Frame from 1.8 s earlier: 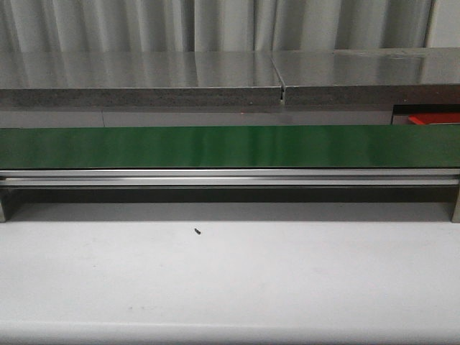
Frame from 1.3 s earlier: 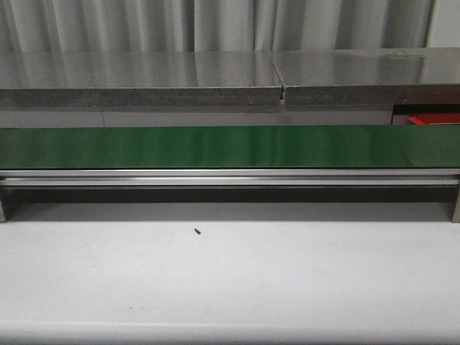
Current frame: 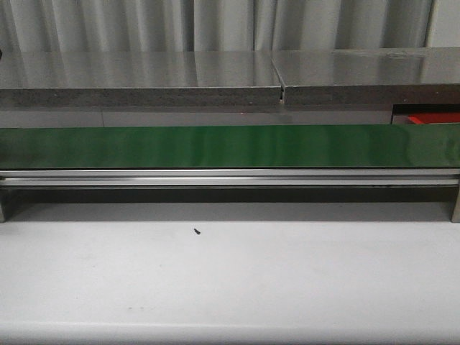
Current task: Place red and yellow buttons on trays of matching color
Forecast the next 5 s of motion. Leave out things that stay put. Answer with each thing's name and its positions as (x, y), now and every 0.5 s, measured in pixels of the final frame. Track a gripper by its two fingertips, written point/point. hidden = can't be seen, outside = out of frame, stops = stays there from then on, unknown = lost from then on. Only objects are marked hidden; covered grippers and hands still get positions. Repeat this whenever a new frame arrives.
red mushroom push button: hidden (6, 122) (19, 122) (42, 121) (62, 121) (85, 121) (107, 121) (132, 121) (155, 121) (177, 121) (200, 120)

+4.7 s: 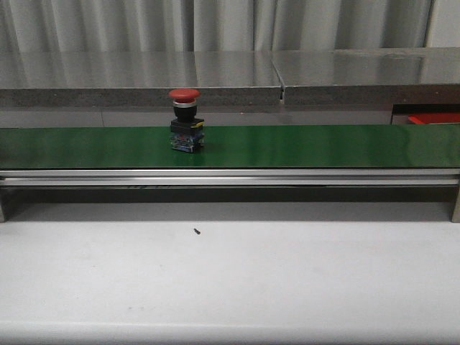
red mushroom push button: (186, 121) (210, 120) (232, 120) (256, 120) (279, 120) (303, 120) (326, 119) (350, 119) (372, 119) (397, 118) (427, 95)
yellow mushroom push button: hidden hidden (7, 132) (23, 127) (40, 124) (63, 124) (85, 123) (108, 123) (130, 123) (153, 123) (177, 123)
robot's right gripper: outside outside outside outside outside outside outside outside (421, 79)/outside (379, 100)/(423, 102) (401, 96)/(425, 98)

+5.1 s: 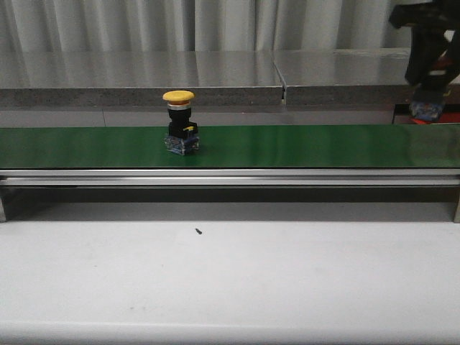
yellow mushroom push button: (181, 123) (204, 122) (227, 122) (251, 122) (275, 122) (298, 122) (322, 121) (346, 121) (369, 121) (392, 107) hidden
robot's right gripper: (416, 78)/(441, 80) outside outside outside outside outside outside (392, 103)/(433, 103) (351, 98)/(387, 98) (377, 94)/(400, 96) outside

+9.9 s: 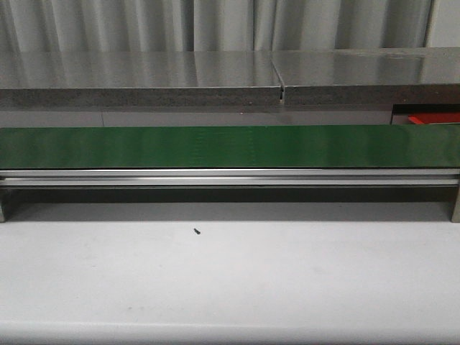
red mushroom push button: hidden hidden hidden hidden hidden hidden hidden hidden (1, 130) (7, 124) (23, 121)

